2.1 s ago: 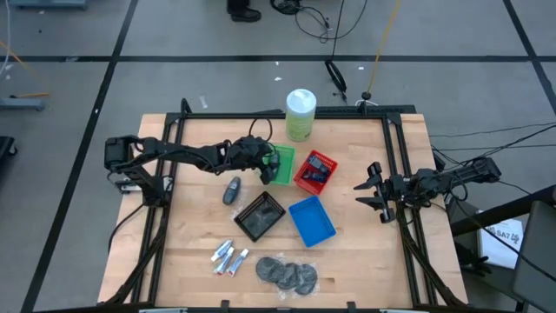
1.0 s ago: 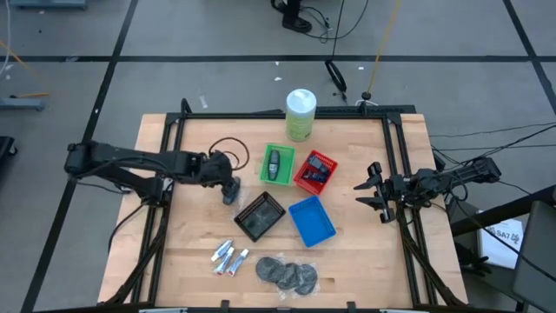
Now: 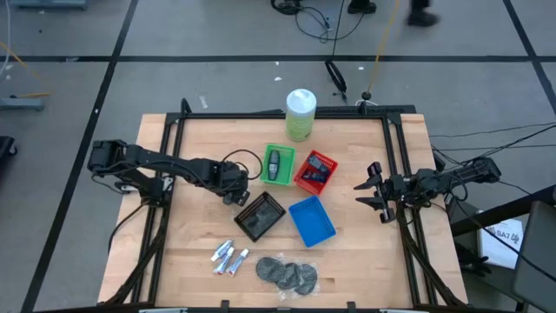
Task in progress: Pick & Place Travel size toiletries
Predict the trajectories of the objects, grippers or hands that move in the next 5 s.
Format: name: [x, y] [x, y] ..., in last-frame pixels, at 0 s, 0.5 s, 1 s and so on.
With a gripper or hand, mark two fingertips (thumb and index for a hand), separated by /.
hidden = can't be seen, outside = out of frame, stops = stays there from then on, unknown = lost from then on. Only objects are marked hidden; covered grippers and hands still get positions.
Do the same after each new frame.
robot's left gripper: [226, 186]/[239, 194] [224, 188]/[237, 195] [224, 187]/[237, 194] [224, 187]/[236, 195] [226, 188]/[234, 193] [226, 187]/[234, 193] [226, 182]/[234, 188] [236, 175]/[244, 182] [247, 168]/[254, 175] [266, 165]/[272, 174] [278, 161]/[285, 170]

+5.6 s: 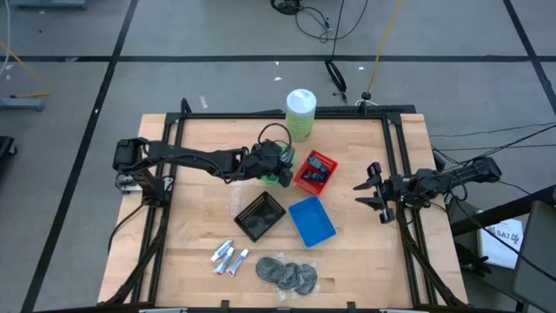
robot's left gripper: [286, 156]/[293, 162] [285, 157]/[293, 162] [282, 157]/[291, 163] [280, 156]/[292, 163] [285, 153]/[295, 165] [278, 163]/[285, 178] [264, 183]/[270, 200] [245, 185]/[252, 200] [233, 192]/[232, 207] [225, 214]/[226, 225] [216, 232]/[222, 244]

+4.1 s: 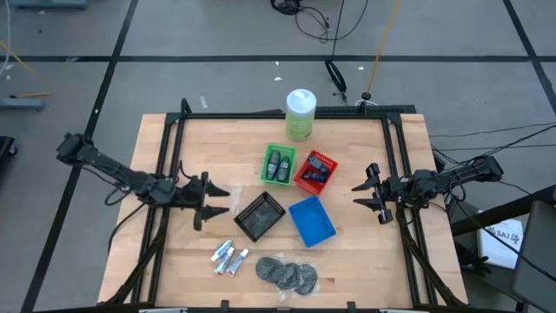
white and blue toothpaste tube: [222, 250] [222, 250] [222, 250] [222, 250] hidden hidden hidden hidden hidden [222, 227] [232, 223]
robot's left gripper: [231, 195]/[230, 209] [223, 219]/[224, 230] [216, 236]/[223, 248] [216, 241]/[224, 252] [210, 234]/[219, 244] [210, 232]/[219, 242] [210, 232]/[219, 242] [213, 235]/[216, 239] [215, 235]/[216, 235] [221, 229]/[221, 230] [224, 225]/[224, 225]

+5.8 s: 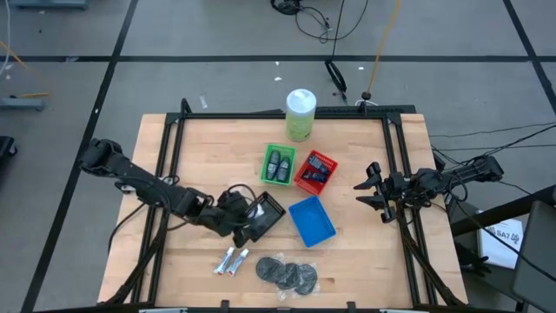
robot's left gripper: [256, 218]/[256, 219] [264, 212]/[264, 212] [262, 215]/[263, 216] [263, 214]/[264, 217] [263, 213]/[265, 215] [262, 214]/[265, 221] [245, 225]/[248, 232] [225, 248]/[230, 256] [225, 253]/[231, 261] [221, 255]/[226, 263] [224, 249]/[230, 256]

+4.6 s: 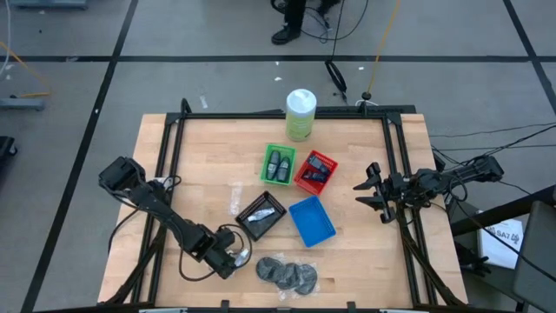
toothpaste tube with red marking: hidden [224, 261] [223, 261] [223, 261] [220, 259] [217, 255] [226, 239] [246, 217] [253, 209] [258, 210] [259, 215]
robot's left gripper: [220, 254]/[226, 262] [224, 248]/[230, 256] [220, 250]/[226, 257] [220, 250]/[226, 257] [215, 255]/[221, 263] [217, 257]/[218, 258] [230, 239]/[231, 240] [252, 212]/[252, 213] [261, 205]/[261, 205] [265, 206]/[265, 206] [268, 209]/[268, 210]

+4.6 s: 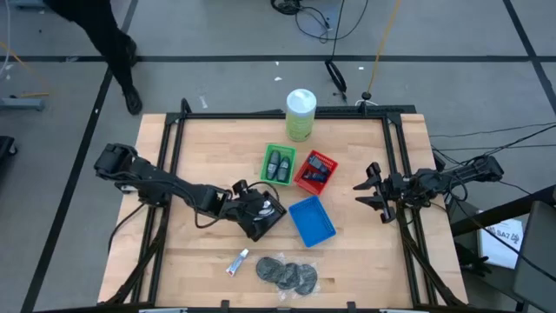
toothpaste tube with red marking: [259, 210] [260, 216] [261, 223] stops
hand on the left: outside outside outside outside outside outside outside [8, 123]/[20, 127] [28, 90]/[43, 93] [49, 57]/[66, 59] [69, 23]/[89, 25]
hand on the right: outside [21, 5]/[32, 24] [2, 56]/[4, 73] [1, 115]/[2, 130] outside outside outside [7, 94]/[21, 113] [36, 63]/[52, 81] [65, 33]/[84, 48] [94, 3]/[116, 16]
robot's left gripper: [266, 206]/[266, 207] [268, 213]/[268, 214] [260, 221]/[262, 230] [243, 237]/[246, 245] [239, 266]/[241, 274] [243, 265]/[246, 273] [242, 263]/[246, 271] [232, 253]/[237, 261] [237, 253]/[242, 260] stops

